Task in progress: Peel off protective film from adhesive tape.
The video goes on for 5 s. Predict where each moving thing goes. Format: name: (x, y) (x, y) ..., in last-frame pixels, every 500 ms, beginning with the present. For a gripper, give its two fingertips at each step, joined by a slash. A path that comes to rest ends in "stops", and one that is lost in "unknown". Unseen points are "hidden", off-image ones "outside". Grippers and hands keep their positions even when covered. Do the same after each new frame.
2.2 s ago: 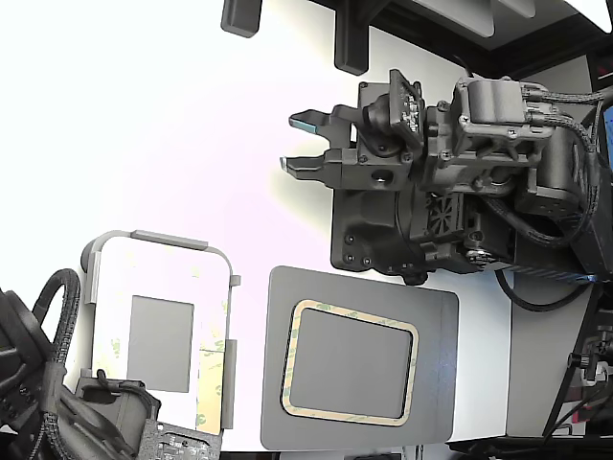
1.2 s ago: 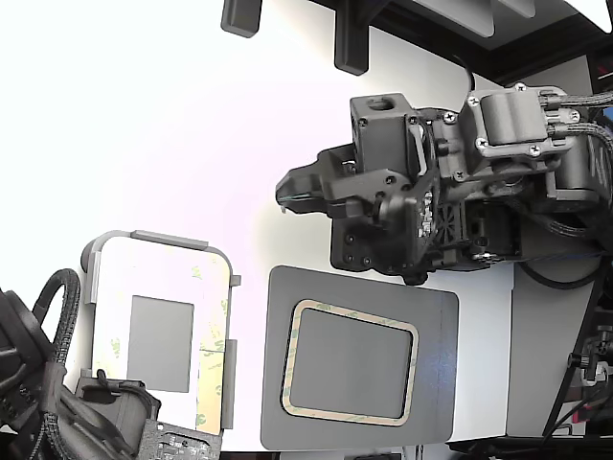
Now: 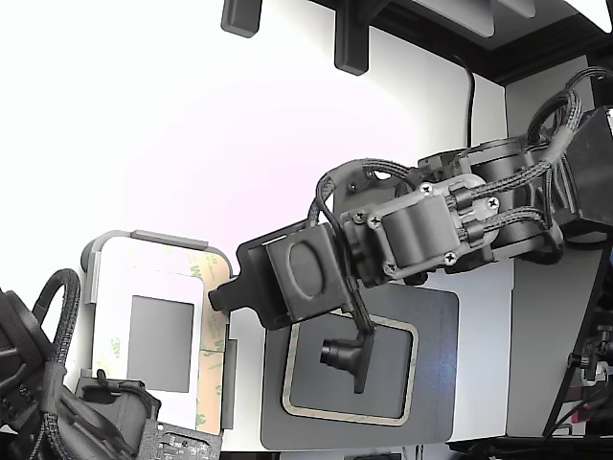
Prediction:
right gripper: (211, 300)/(215, 303) (198, 332)/(202, 334) (184, 364)/(190, 366) (176, 385)/(182, 387) (172, 397)/(178, 400) (169, 401)/(176, 404) (169, 404)/(176, 407) (170, 407)/(176, 409) stops

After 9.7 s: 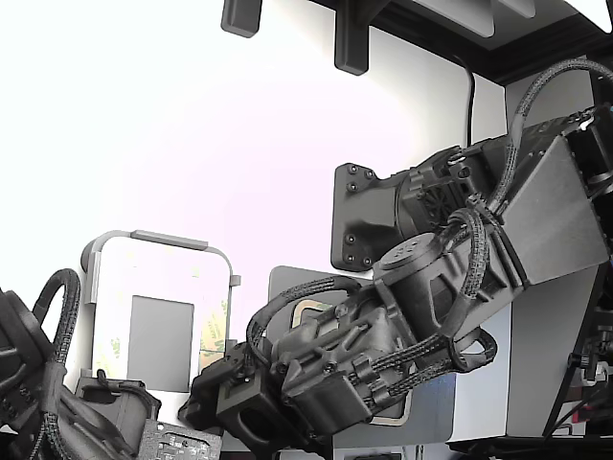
right gripper: (179, 414)/(185, 417) (180, 418)/(186, 420) (181, 421)/(186, 423) (181, 425)/(187, 426) (182, 427)/(188, 428) (183, 428)/(189, 429) (184, 427)/(190, 428) (184, 425)/(190, 426) (183, 422)/(189, 424) (185, 421)/(191, 423) (187, 418)/(193, 420)

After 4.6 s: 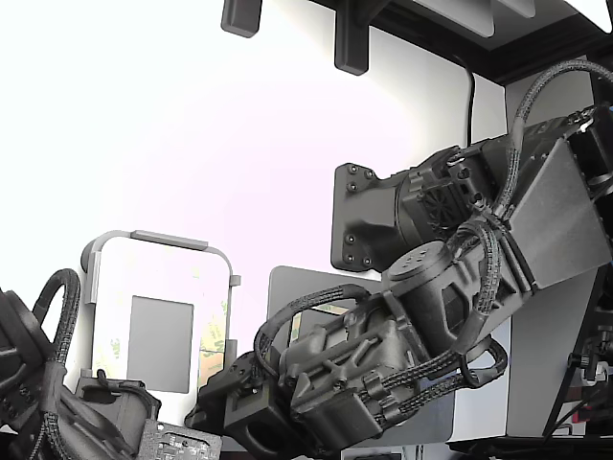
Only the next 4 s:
right gripper: (186, 421)/(192, 423) (188, 418)/(193, 420) (189, 416)/(194, 418) (187, 415)/(193, 417) (182, 414)/(189, 415) (187, 395)/(191, 389) (221, 351)/(224, 332) (288, 193)/(289, 224) (291, 134)/(287, 178)

